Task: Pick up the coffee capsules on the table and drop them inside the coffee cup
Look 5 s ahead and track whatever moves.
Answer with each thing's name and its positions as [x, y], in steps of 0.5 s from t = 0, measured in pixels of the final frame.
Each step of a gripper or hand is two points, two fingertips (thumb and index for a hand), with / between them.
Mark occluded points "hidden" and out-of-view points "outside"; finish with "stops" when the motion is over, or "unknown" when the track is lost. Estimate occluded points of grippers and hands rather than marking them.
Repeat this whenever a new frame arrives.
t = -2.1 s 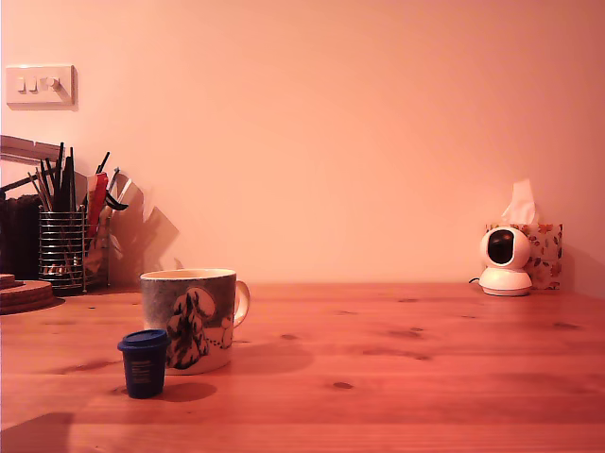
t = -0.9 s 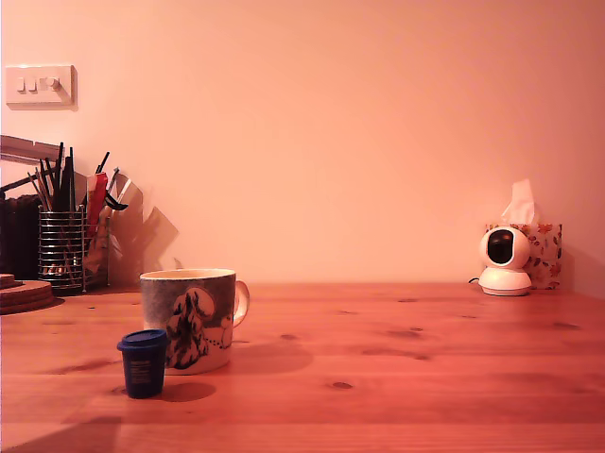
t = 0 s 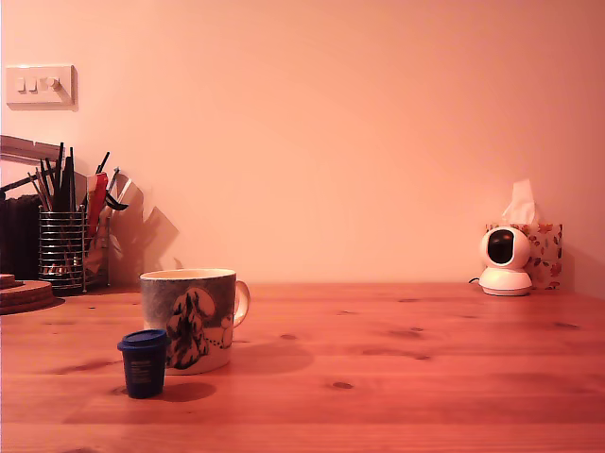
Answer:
gripper: outside outside outside outside/[7, 312] [22, 314]/[59, 318] [44, 344]/[77, 356] [54, 373]/[85, 391] [72, 389]/[103, 407] [116, 380]/[148, 394] [136, 372]/[167, 384] [145, 369]/[167, 379]

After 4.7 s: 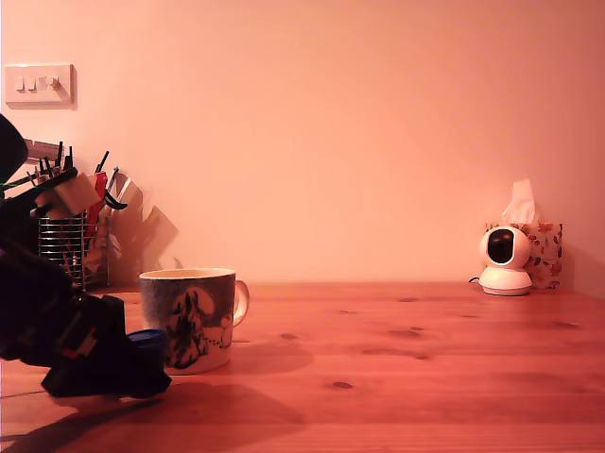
blue coffee capsule: [144, 363] [146, 363] [140, 356] [134, 344] [143, 285] [172, 213] [176, 228] [179, 225] [175, 234] hidden hidden
gripper: [140, 372]/[168, 385] [150, 370]/[164, 378] [152, 373]/[165, 380] [139, 342]/[153, 345] [152, 289]/[168, 285] [175, 208]/[192, 202] [172, 256]/[191, 252] [177, 232]/[196, 228] [170, 241]/[189, 237] [157, 245]/[201, 236] [168, 249]/[190, 244]

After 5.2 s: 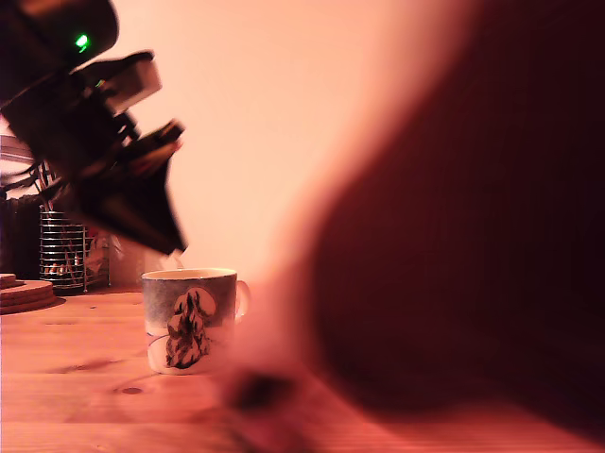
dark green coffee capsule: [259, 394] [177, 357] stops
human hand: [263, 436]/[229, 382] [257, 379]/[222, 332] outside outside outside outside outside outside outside outside outside
gripper: [172, 255]/[182, 252] [104, 288]/[104, 288] [132, 220]/[132, 219] [128, 225]/[128, 225] [94, 228]/[95, 228] [89, 229]/[90, 229] [88, 230]/[91, 229] [83, 264]/[116, 261] [54, 299]/[91, 302] [62, 299]/[100, 303] [74, 346]/[112, 356]

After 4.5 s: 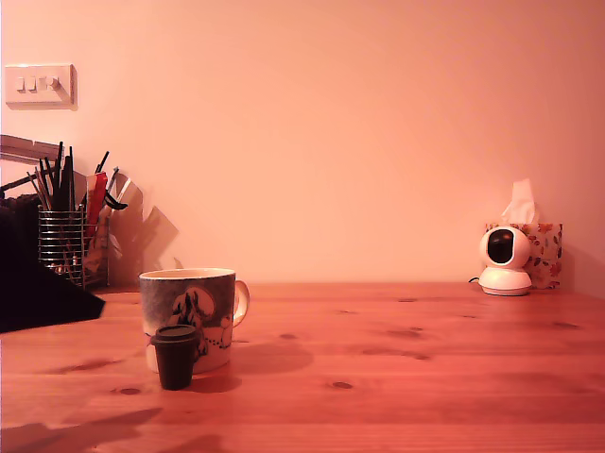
dark green coffee capsule: [177, 357] [177, 357] [177, 357] [180, 358] [186, 358] [201, 356] [204, 268] [193, 237] [190, 238] [189, 256] hidden
gripper: [62, 299]/[100, 303] [74, 346]/[112, 356] [128, 358]/[166, 367] [163, 365]/[195, 372] [181, 363]/[199, 367] [202, 363]/[217, 366] [213, 254]/[227, 250] [183, 240]/[200, 237] [186, 261]/[203, 257] [184, 266]/[202, 263] [176, 268]/[206, 263]

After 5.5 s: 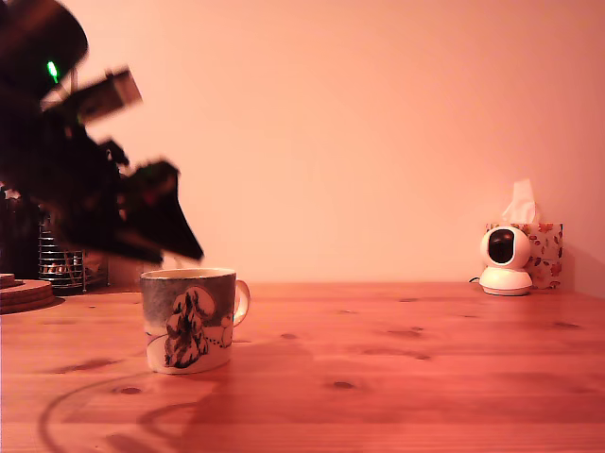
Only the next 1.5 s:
gripper: [163, 259]/[201, 254] [156, 192]/[164, 190] [56, 177]/[57, 177] outside

